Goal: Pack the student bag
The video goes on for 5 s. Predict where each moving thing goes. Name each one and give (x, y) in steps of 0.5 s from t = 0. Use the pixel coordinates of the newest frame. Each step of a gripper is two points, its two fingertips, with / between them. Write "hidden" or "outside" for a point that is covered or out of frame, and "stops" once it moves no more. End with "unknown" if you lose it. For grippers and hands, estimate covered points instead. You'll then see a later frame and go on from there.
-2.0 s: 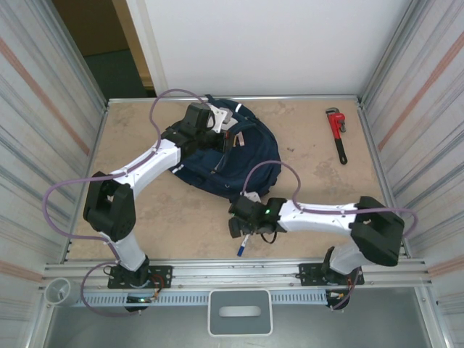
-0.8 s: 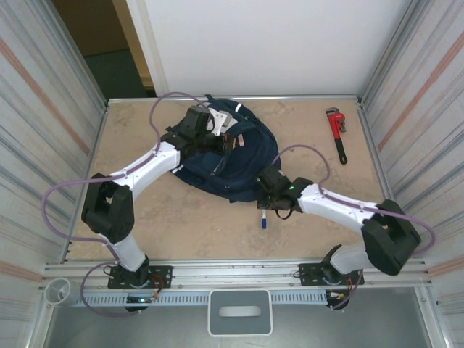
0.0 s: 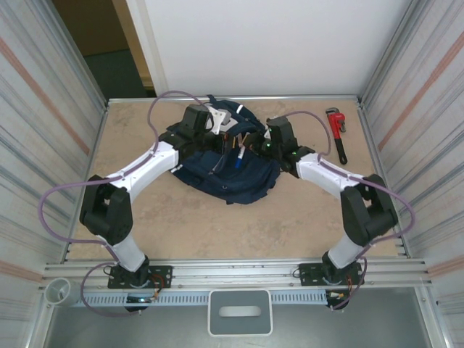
white marker with blue cap: (241, 152) (233, 152) (230, 150) hidden hidden hidden hidden hidden hidden hidden hidden
robot's left gripper: (234, 142)/(235, 142) (234, 139)/(234, 140) (232, 139)/(232, 139) (232, 139)/(233, 139) (242, 155)/(254, 162) (193, 157)/(210, 158) (198, 166)/(211, 164) (205, 166)/(212, 165) (221, 175)/(224, 175) (227, 176)/(227, 176) (228, 175)/(229, 175)
robot's right gripper: (245, 141)/(246, 142) (233, 140)/(239, 145) (231, 141)/(232, 142) (234, 152)/(238, 154) (275, 153)/(284, 156) (238, 167)/(246, 166) (240, 164)/(246, 164) (247, 166)/(257, 167) (256, 149)/(260, 151) (257, 164)/(269, 165) (232, 186)/(245, 187)

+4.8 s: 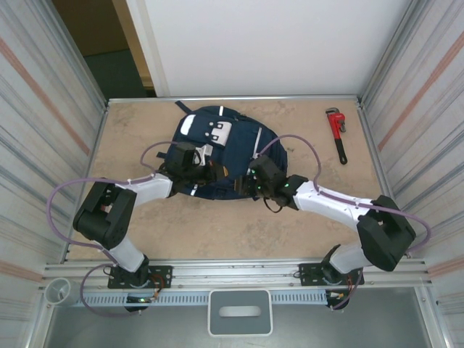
navy blue backpack: (226, 154) (227, 154) (227, 154) (227, 154) (225, 156) (224, 158) (223, 160) (224, 161) (224, 163) (220, 164) (217, 165)
robot's left gripper: (227, 174)/(228, 174) (228, 175)/(229, 175) (228, 174)/(228, 174) (225, 173)/(225, 173) (219, 173)/(220, 173) (215, 161)/(229, 171) (236, 173)/(242, 187) (237, 177)/(237, 179) (215, 165)/(223, 183) (237, 171)/(241, 182) (225, 178)/(226, 179)
robot's right gripper: (239, 184)/(253, 184) (231, 185)/(242, 187) (237, 184)/(241, 185) (243, 186)/(244, 186) (260, 181)/(260, 181) (260, 179)/(260, 179) (255, 180)/(255, 180) (263, 173)/(263, 173) (260, 169)/(260, 169) (252, 172)/(253, 172) (267, 165)/(267, 165)

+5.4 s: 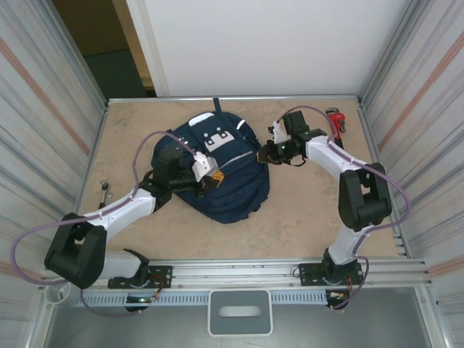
navy blue backpack: (214, 166) (216, 169) (218, 171) (218, 171) (204, 171) stops
robot's left gripper: (223, 177)/(224, 178) (224, 178)/(225, 180) (225, 182)/(226, 184) (221, 177)/(223, 182) (179, 163)/(196, 166) (168, 174)/(185, 171) (169, 176)/(186, 172) stops
robot's right gripper: (259, 158)/(261, 159) (264, 154)/(264, 154) (264, 151)/(265, 151) (265, 161)/(270, 163) (244, 181)/(252, 181) (234, 189)/(242, 184) (230, 194)/(236, 189) (235, 192)/(242, 186) (230, 193)/(234, 189) (232, 190)/(232, 190) (234, 180)/(236, 179)

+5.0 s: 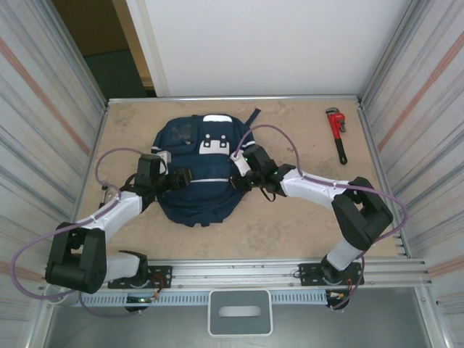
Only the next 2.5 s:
robot's left gripper: (171, 178)/(187, 175) (153, 161)/(175, 157) (125, 170)/(151, 165) (141, 165)/(165, 165) stops
robot's right gripper: (235, 180)/(236, 179) (271, 160)/(296, 155) (319, 169)/(345, 175) (313, 160)/(338, 164) stops

